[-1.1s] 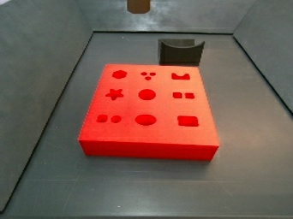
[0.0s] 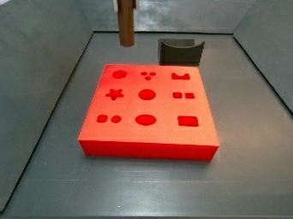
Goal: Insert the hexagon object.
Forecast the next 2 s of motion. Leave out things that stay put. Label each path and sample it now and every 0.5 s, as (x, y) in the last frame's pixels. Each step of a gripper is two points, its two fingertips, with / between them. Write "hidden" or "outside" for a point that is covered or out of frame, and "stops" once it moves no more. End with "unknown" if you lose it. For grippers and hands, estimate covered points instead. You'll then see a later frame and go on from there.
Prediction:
brown hexagonal peg: (126, 20) (122, 40) (119, 54) (120, 61) (121, 69)
robot gripper: (116, 12)/(137, 10) (112, 37)/(132, 33) (110, 50)/(129, 47) (111, 58)/(129, 55) (113, 67)/(129, 63)

